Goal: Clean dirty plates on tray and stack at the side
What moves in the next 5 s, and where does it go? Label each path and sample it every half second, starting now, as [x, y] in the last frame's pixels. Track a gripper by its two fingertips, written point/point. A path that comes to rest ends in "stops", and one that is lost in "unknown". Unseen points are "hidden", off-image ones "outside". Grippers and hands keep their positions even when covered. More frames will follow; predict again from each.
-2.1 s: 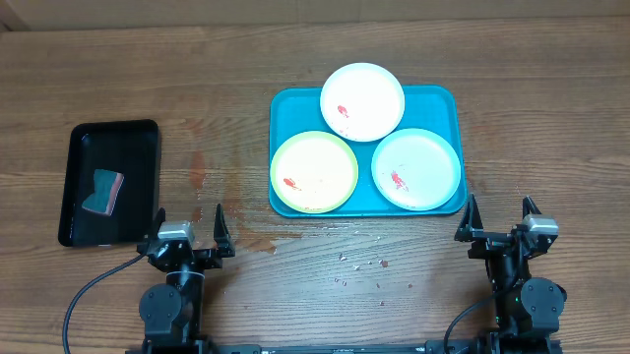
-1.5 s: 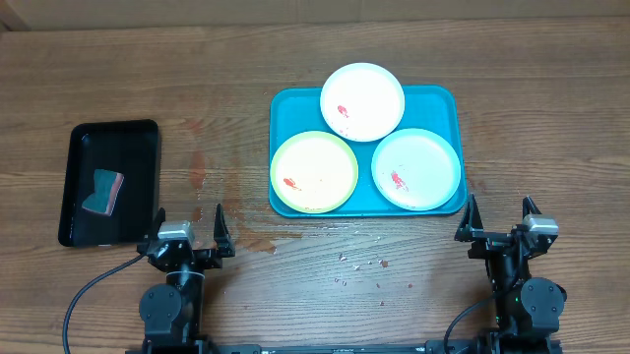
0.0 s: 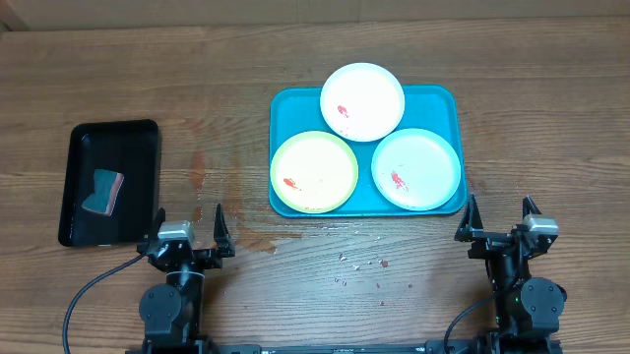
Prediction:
robot's left gripper: [165, 211]/[218, 206] [165, 211]/[218, 206] [165, 211]/[218, 206] [164, 211]/[216, 206] [161, 189]/[220, 200] [145, 164]/[206, 164] [89, 173]/[144, 157] [85, 173]/[137, 173] [78, 196]/[121, 194] [91, 188]/[130, 190] [107, 192]/[124, 192]

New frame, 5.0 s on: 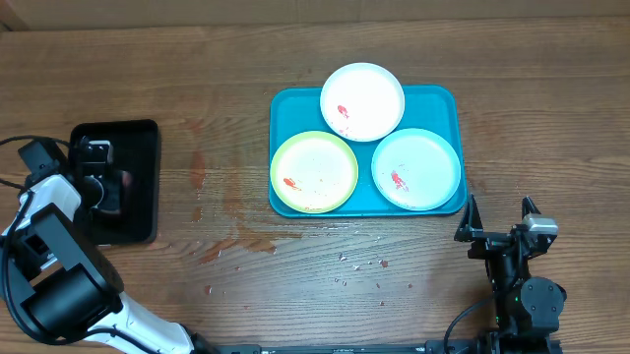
green and pink sponge: [111, 193] [111, 194] [111, 195] [99, 180] [85, 160] [70, 140] [98, 166] [110, 179] [150, 117] [264, 121] [320, 154]
robot's left gripper: [107, 192]/[124, 192] [120, 199]/[121, 199] [99, 191]/[129, 186] [95, 196]/[138, 188] [116, 196]/[117, 195] [60, 133]/[60, 133] [115, 183]/[116, 183] [110, 178]/[110, 178] [122, 88]/[122, 88] [280, 123]/[280, 123] [326, 163]/[327, 163]

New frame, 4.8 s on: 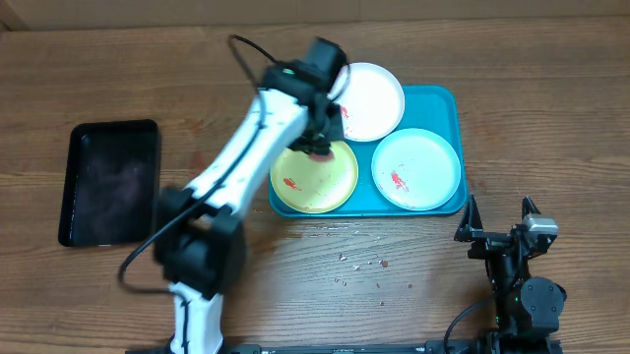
green and pink sponge: [321, 148] [318, 161] [313, 160] [312, 167] [311, 168] [311, 168] [311, 168] [311, 168] [312, 169] [314, 172] [314, 176]
robot's left gripper: [322, 144]/[323, 144] [317, 160]/[317, 160] [312, 158]/[314, 158] [299, 162]/[327, 154] [298, 162]/[320, 156] [295, 163]/[317, 157] [293, 164]/[318, 156] [292, 164]/[319, 156] [305, 163]/[312, 161] [315, 165]/[318, 164] [313, 171]/[313, 171]
robot's right gripper: [470, 196]/[523, 198] [456, 201]/[506, 183] [466, 160]/[520, 151] [399, 124]/[418, 125] [363, 144]/[379, 143] [352, 133]/[374, 133] [348, 146]/[364, 145] [349, 158]/[360, 157] stops

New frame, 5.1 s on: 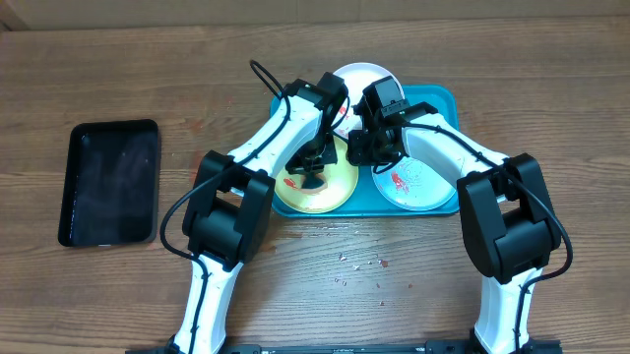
green and pink sponge: [313, 177] [313, 177] [314, 176] [290, 177] [313, 168] [305, 155] [285, 140] [218, 135] [152, 148] [150, 152] [151, 154]
yellow plate: [315, 172] [318, 172] [320, 171] [314, 170] [313, 169] [314, 166] [315, 163] [328, 141] [334, 103] [357, 100] [378, 100]
robot's left gripper: [305, 174]/[305, 174] [288, 172]/[288, 172] [320, 170]/[321, 170] [277, 178]/[277, 178] [315, 155]/[315, 155] [314, 175]/[315, 175] [271, 151]/[271, 151] [207, 122]/[207, 121] [143, 139]/[143, 139] stops
robot's right gripper: [349, 159]/[359, 158] [349, 159]/[359, 158] [349, 158]/[359, 158] [349, 158]/[359, 158] [349, 158]/[359, 158] [353, 160]/[355, 160] [356, 165]/[356, 165] [372, 132]/[372, 132] [357, 91]/[357, 91] [350, 107]/[350, 107] [513, 116]/[513, 117]

